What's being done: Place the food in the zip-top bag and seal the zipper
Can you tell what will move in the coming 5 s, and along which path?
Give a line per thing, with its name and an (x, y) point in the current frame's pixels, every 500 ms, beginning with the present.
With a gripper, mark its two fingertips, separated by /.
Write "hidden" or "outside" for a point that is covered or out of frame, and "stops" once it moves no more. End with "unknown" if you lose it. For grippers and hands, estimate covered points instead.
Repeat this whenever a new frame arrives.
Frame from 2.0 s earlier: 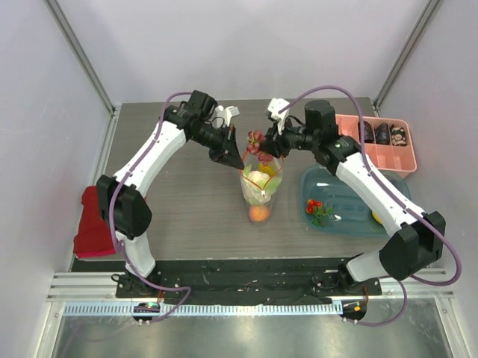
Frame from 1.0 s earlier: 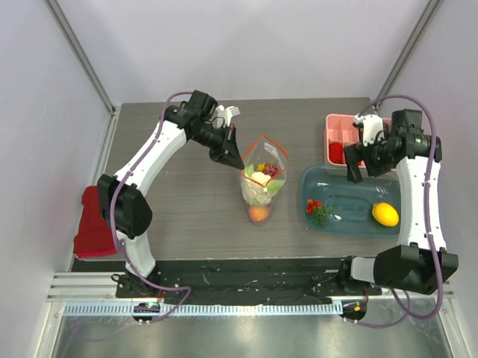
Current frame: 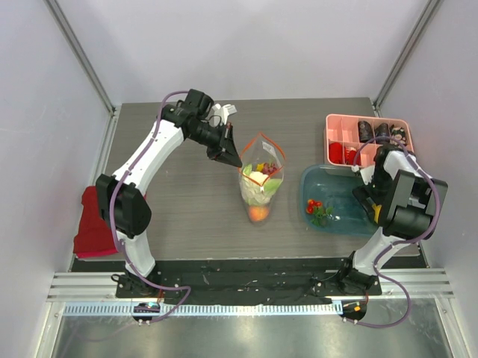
yellow lemon: (382, 213) (379, 196) (305, 119) (255, 139) (258, 160) stops
cherry tomato sprig with green leaves: (319, 211) (320, 212) (320, 212) (320, 212) (320, 212) (320, 212) (319, 209) (322, 186) (296, 144) (259, 149) (246, 166)
right gripper: (373, 219)/(385, 207) (370, 199)/(385, 189) (300, 131)/(310, 114) (252, 151)/(261, 134) (280, 166)/(263, 155) (322, 194)/(310, 181) (321, 213)/(310, 202) (322, 189)/(317, 182) (294, 148)/(294, 143) (270, 155)/(261, 148) (304, 177)/(290, 171)

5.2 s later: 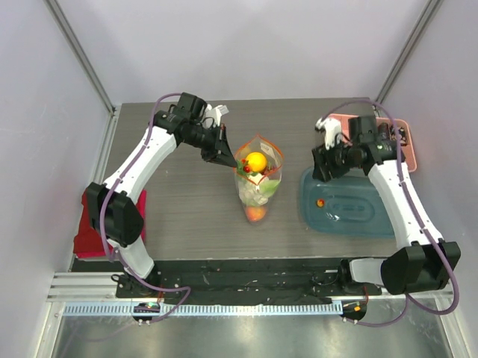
clear zip-top bag with orange zipper: (258, 178) (258, 178) (258, 178) (257, 179) (256, 180) (255, 182) (248, 182) (249, 181) (253, 181) (250, 189) (247, 202)
bunch of red grapes: (267, 170) (267, 170) (267, 170) (266, 170) hidden hidden (250, 173) (253, 174) (255, 174) (249, 181) (240, 193)
yellow lemon: (255, 162) (255, 162) (255, 162) (255, 162) (253, 162) (251, 163) (242, 166) (240, 167) (241, 167) (235, 178) (227, 195)
cherry tomato sprig with green leaves: (245, 168) (245, 168) (245, 168) (245, 169) (243, 170) (241, 171) (234, 175) (237, 179) (244, 180) (241, 189) (237, 205)
single red cherry tomato: (320, 203) hidden hidden hidden hidden (245, 173) (238, 176) (240, 177) (246, 177) (243, 186) (239, 202)
white cauliflower with green leaves: (257, 189) (257, 189) (257, 189) (257, 189) (256, 190) (255, 191) (250, 193) (251, 194) (253, 194) (253, 200) (255, 211)
orange peach: (255, 213) (255, 213) (255, 213) (255, 213) (255, 213) (255, 214) (255, 215) (255, 216) (257, 216) (262, 219) (269, 225)
left gripper: (236, 168)/(238, 166) (235, 169)/(237, 166) (235, 170)/(237, 168) (235, 170)/(236, 168) (233, 171)/(234, 169) (231, 172)/(232, 170) (223, 177)/(225, 175) (230, 180)/(232, 178) (240, 181)/(242, 179) (232, 186)/(233, 184) (233, 194)/(233, 180)
right gripper: (326, 181)/(314, 177) (326, 209)/(318, 209) (323, 205)/(316, 206) (320, 206)/(317, 206) (299, 193)/(290, 192) (273, 177)/(258, 175) (271, 176)/(250, 169) (272, 193)/(267, 179) (268, 202)/(277, 188) (269, 194)/(271, 191) (271, 199)/(273, 196)

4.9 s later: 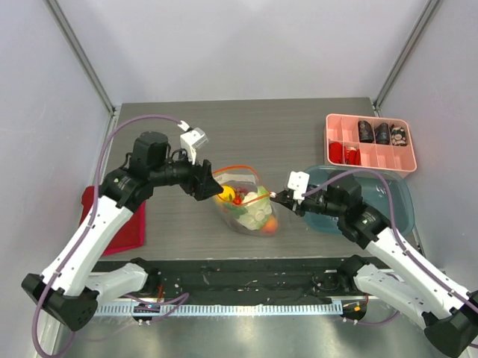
clear zip-top bag with orange zipper: (246, 201) (248, 202) (249, 204) (249, 204) (249, 205) (249, 212) (248, 210) (247, 210) (247, 210) (246, 210) (238, 191)
yellow lemon: (226, 195) (228, 196) (228, 197) (228, 197) (227, 196) (225, 200) (224, 200) (223, 201) (222, 201) (221, 202) (214, 188)
cherry tomato sprig with green leaves: (236, 205) (238, 206) (239, 208) (238, 208) (238, 209) (236, 208) (235, 207) (234, 207) (234, 208) (234, 208) (229, 192)
single red cherry tomato: (238, 201) (240, 203) (240, 204) (239, 204) hidden (230, 212) (232, 214) (232, 215) (232, 216) (232, 216) (227, 198)
white cauliflower with green leaves: (254, 210) (257, 213) (258, 215) (258, 216) (258, 215) (257, 213) (256, 213) (256, 213) (256, 213) (256, 213) (249, 192)
orange peach: (268, 224) (271, 227) (271, 227) (271, 227) (271, 227) (272, 225) (272, 225) (273, 224) (273, 223) (273, 223) (263, 206)
left gripper: (221, 193)/(223, 189) (255, 197)/(252, 175) (273, 208)/(272, 194) (278, 202)/(277, 198) (270, 201)/(270, 198) (246, 196)/(247, 193) (221, 191)/(222, 189) (205, 191)/(205, 186) (215, 194)/(216, 167) (239, 194)/(240, 182) (235, 173)/(236, 170)
right gripper: (270, 198)/(272, 195) (273, 201)/(275, 198) (275, 203)/(276, 200) (275, 204)/(276, 201) (276, 206)/(277, 203) (278, 205)/(280, 202) (281, 206)/(282, 203) (281, 206)/(283, 203) (279, 205)/(280, 202) (277, 204)/(279, 201) (275, 205)/(285, 193)

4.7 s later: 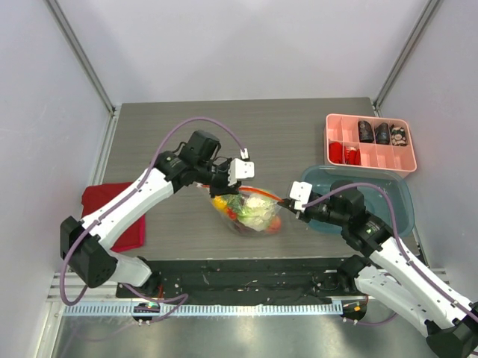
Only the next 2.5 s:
clear zip-top bag with orange zipper: (246, 209) (232, 178) (232, 199) (232, 213) stops
bunch of red grapes: hidden hidden (230, 187) (225, 194) (222, 198) (222, 198)
yellow lemon: (221, 201) (209, 177) hidden (209, 217) stops
cherry tomato sprig with green leaves: (234, 207) (225, 180) hidden hidden hidden hidden
single red cherry tomato: (232, 216) (223, 184) hidden hidden hidden hidden
white cauliflower with green leaves: (256, 212) (244, 178) (246, 200) (247, 215) stops
orange peach: (273, 223) (256, 192) (257, 190) (258, 193) stops
left gripper: (240, 191)/(241, 187) (231, 160)/(232, 157) (230, 209)/(231, 206) (233, 237)/(239, 223) (218, 176)/(211, 147) (191, 154)/(174, 120)
right gripper: (277, 204)/(279, 201) (273, 206)/(290, 187) (278, 200)/(294, 208) (282, 197)/(295, 217) (285, 170)/(296, 189) (290, 162)/(299, 177)

